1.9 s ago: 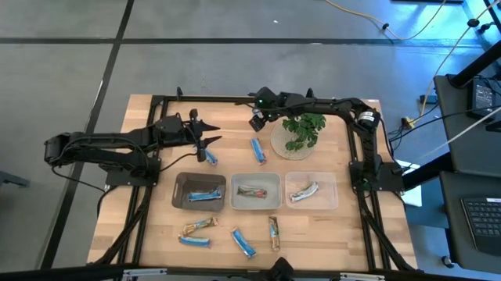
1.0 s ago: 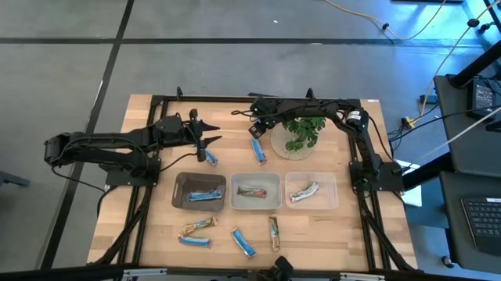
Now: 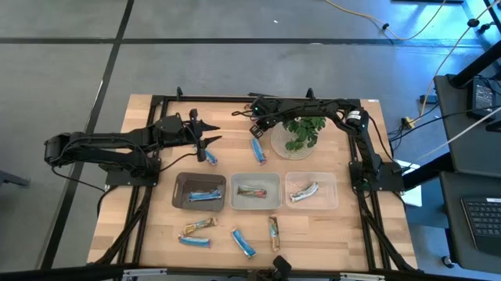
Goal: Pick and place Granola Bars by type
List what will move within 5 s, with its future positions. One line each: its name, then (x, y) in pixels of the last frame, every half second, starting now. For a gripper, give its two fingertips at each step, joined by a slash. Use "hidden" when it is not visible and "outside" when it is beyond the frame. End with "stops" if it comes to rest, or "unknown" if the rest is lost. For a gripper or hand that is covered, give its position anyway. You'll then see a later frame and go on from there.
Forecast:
robot's right gripper: (261, 126)/(263, 124) (261, 129)/(263, 127) (248, 120)/(255, 114) (248, 120)/(257, 112) (248, 123)/(257, 115) (249, 125)/(256, 118) (251, 125)/(256, 120) (252, 125)/(256, 120) (252, 122)/(256, 118) (255, 138)/(258, 132) (262, 181)/(262, 173)

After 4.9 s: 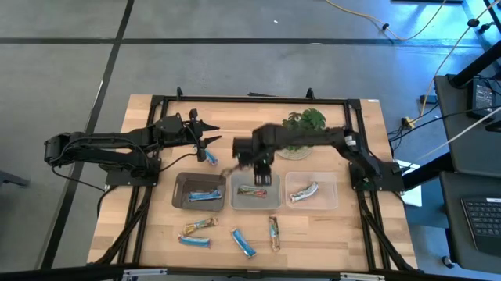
robot's right gripper: (261, 172)/(262, 164) (257, 194)/(256, 186) (258, 194)/(258, 186) (258, 186)/(257, 174) (257, 156)/(255, 144) (253, 143)/(251, 133) (253, 143)/(257, 135) (256, 147)/(263, 139) (255, 148)/(262, 141) (251, 152)/(258, 144) (250, 156)/(256, 148)

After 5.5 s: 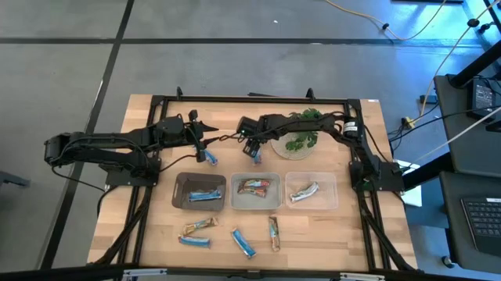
blue granola bar: (255, 152) (255, 153) (253, 154) (256, 150) (259, 146) (271, 152) (294, 177) hidden hidden hidden (300, 183)
robot's right gripper: (252, 143)/(257, 134) (255, 145)/(262, 138) (252, 151)/(261, 145) (254, 151)/(259, 147) (253, 144)/(255, 141) (269, 150)/(270, 146) (295, 179)/(297, 174) (303, 188)/(304, 183) (301, 190)/(301, 185) (298, 193)/(298, 184) (302, 183)/(302, 172)

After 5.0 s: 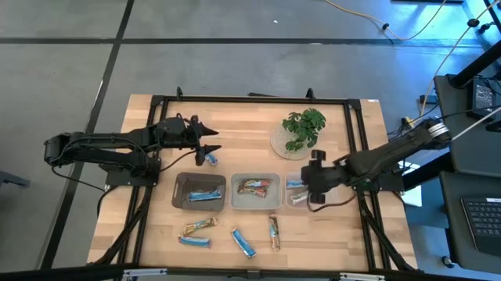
robot's left gripper: (219, 134)/(222, 146) (216, 135)/(218, 147) (205, 146)/(204, 156) (203, 152)/(201, 158) (201, 151)/(200, 154) (198, 144)/(198, 147) (203, 161)/(204, 164) (205, 185)/(205, 188) (203, 192)/(203, 195) stops
robot's right gripper: (302, 184)/(302, 173) (299, 176)/(299, 165) stops

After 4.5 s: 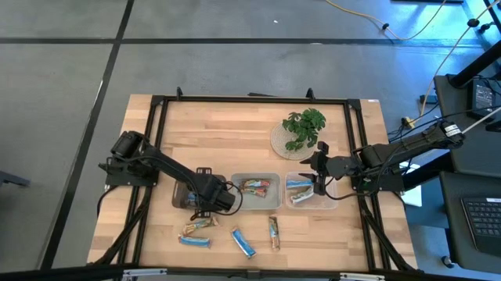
robot's left gripper: (203, 192)/(203, 195) (203, 189)/(203, 197) (201, 185)/(202, 196) (213, 198)/(215, 210) (216, 217)/(216, 229) (211, 219)/(212, 230) (205, 224)/(206, 232) (204, 221)/(205, 228) (201, 222)/(203, 228) (199, 219)/(201, 226) (200, 221)/(200, 224)

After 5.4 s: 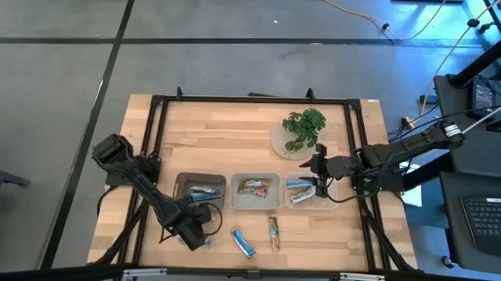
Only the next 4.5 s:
gold granola bar: hidden (220, 216) (241, 200) (256, 193) (260, 192) (262, 191) (266, 190) (286, 187) (304, 183) (308, 182)
robot's left gripper: (199, 222)/(200, 225) (223, 214)/(223, 218) (244, 191)/(244, 195) (263, 188)/(264, 192) (268, 189)/(269, 192) (268, 189)/(269, 193) (267, 190)/(268, 196) (256, 194)/(256, 207) (241, 221)/(238, 233) (218, 222)/(218, 232)
robot's right gripper: (299, 178)/(300, 167) (296, 178)/(296, 167) (283, 190)/(281, 177) (273, 200)/(268, 179) (269, 199)/(264, 182) (267, 194)/(265, 187) (267, 194)/(265, 188) (282, 191)/(281, 186) (305, 189)/(305, 184) (308, 188)/(308, 184)

